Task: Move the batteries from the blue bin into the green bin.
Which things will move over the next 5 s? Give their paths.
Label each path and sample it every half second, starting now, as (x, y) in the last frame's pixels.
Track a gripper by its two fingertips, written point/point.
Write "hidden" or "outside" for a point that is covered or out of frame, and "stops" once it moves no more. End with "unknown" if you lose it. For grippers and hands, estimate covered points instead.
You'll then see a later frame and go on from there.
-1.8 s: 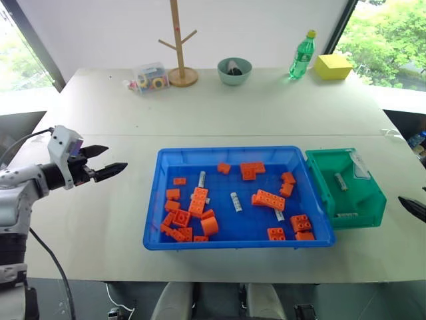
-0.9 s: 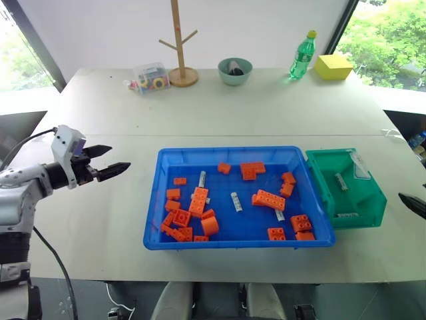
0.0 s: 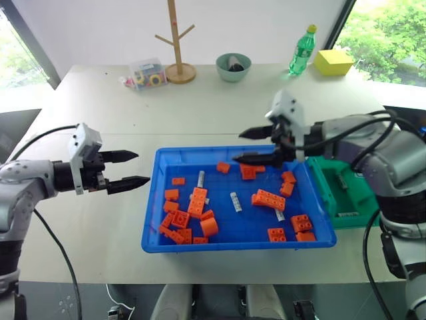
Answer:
white battery: (200, 199) (196, 197) (195, 197) (193, 197) hidden hidden hidden (191, 197) stops
white battery: (201, 179) (197, 177) (196, 175) (194, 172) (189, 172) hidden hidden hidden hidden hidden (192, 180)
white battery: (236, 202) (232, 199) (230, 198) (229, 198) stops
white battery: (278, 211) (274, 207) (272, 206) (271, 206) stops
long orange brick: (197, 202) (194, 200) (192, 200) (191, 201) (189, 201) (185, 199) (181, 198) (178, 197) stops
small orange brick: (195, 215) (192, 212) (191, 212) (189, 213) stops
long orange brick: (270, 200) (266, 197) (264, 196) (263, 195) stops
square orange brick: (301, 223) (296, 218) (294, 217) (293, 217) hidden hidden hidden hidden hidden hidden hidden
blue plastic bin: (236, 199) (232, 195) (230, 195) (228, 195) stops
left gripper: (139, 155)/(150, 179) (140, 162)/(151, 187) (138, 171)/(148, 197) (135, 180)/(144, 207) (138, 187)/(143, 217) (141, 186)/(145, 219) (143, 185)/(147, 209) (144, 184)/(148, 203) (146, 182)/(150, 202) (148, 179)/(151, 199) (149, 176)/(152, 197)
right gripper: (238, 136)/(232, 159) (208, 180)/(211, 207) (201, 174)/(208, 207) (195, 168)/(204, 207) (188, 166)/(199, 207) (183, 164)/(192, 204) (183, 162)/(187, 203) (182, 160)/(186, 201) (181, 162)/(185, 199) (181, 170)/(184, 196) (180, 178)/(183, 194)

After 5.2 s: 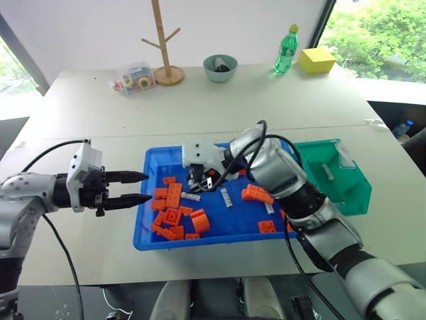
white battery: (190, 197) (191, 196) (192, 196) (191, 192) (192, 192) (215, 176) (253, 152) (292, 129) hidden hidden hidden
white battery: (191, 179) (190, 179) (186, 177) (185, 177) (186, 177) (187, 175) (190, 172) (193, 169) stops
small orange brick: (186, 211) (186, 211) (186, 209) (192, 201) (196, 203) (198, 207) (200, 207) stops
long orange brick: (260, 194) hidden hidden hidden (261, 190) (262, 191) (265, 192) stops
left gripper: (149, 177)/(152, 197) (151, 173)/(152, 193) (150, 175)/(152, 195) (150, 173)/(152, 193) (150, 172)/(152, 191) (150, 170)/(152, 193) (151, 169)/(152, 196) (151, 168)/(152, 199) (146, 166)/(148, 197) (142, 163)/(144, 193) (140, 161)/(142, 192)
right gripper: (187, 179)/(188, 193) (186, 179)/(184, 197) (184, 183)/(186, 211) (186, 184)/(196, 201) (192, 185)/(193, 195) (216, 170)/(213, 185) (253, 148)/(250, 159) (291, 127)/(288, 132) (272, 139)/(269, 144) (226, 141)/(223, 146) (191, 151)/(189, 155)

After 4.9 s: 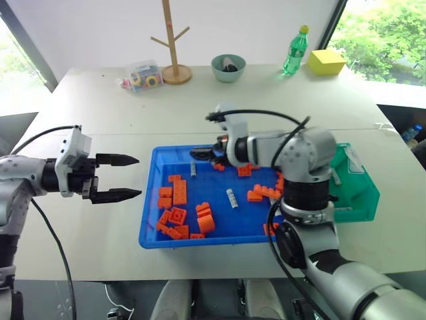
white battery: (193, 169) (192, 169) (191, 170) (192, 171) (259, 175) (326, 179) hidden hidden hidden hidden hidden
white battery: (232, 198) (228, 197) (225, 197) (224, 196) (227, 197) (231, 197) (230, 197) (241, 188) (267, 165) (293, 143) (322, 179)
long orange brick: (180, 192) (176, 192) (173, 193) (171, 193) (175, 192) stops
blue plastic bin: (231, 195) (228, 195) (224, 194) (222, 194) (226, 194) (230, 194) stops
left gripper: (140, 161)/(142, 192) (140, 161)/(143, 191) (141, 160)/(145, 191) (142, 158)/(146, 189) (148, 158)/(151, 188) (155, 157)/(156, 188) (157, 157)/(158, 189) (159, 156)/(159, 188) (161, 155)/(161, 186) (163, 154)/(163, 184) (166, 152)/(165, 183)
right gripper: (192, 150)/(190, 154) (187, 155)/(184, 159) (182, 160)/(179, 164) (181, 163)/(178, 167) (250, 168)/(247, 172) (318, 173)/(317, 177) (261, 172)/(257, 175) (241, 178)/(237, 183) (267, 159)/(263, 164) (292, 140)/(288, 146) (315, 168)/(312, 171)

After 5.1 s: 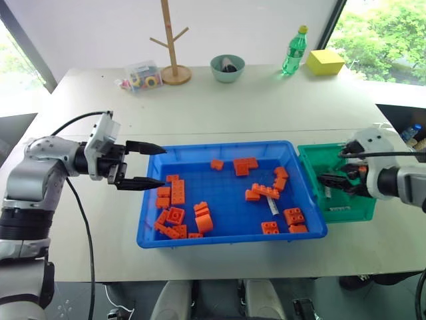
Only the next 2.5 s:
white battery: (328, 189) hidden (338, 191) (339, 191) hidden (341, 191)
white battery: (273, 205) (275, 207) (274, 207) (274, 202) (291, 179) (338, 180)
right gripper: (319, 175)/(316, 179) (296, 165)/(279, 175) (282, 196)/(266, 206) (274, 197)/(266, 206) (293, 178)/(288, 182) (342, 177)/(337, 181)

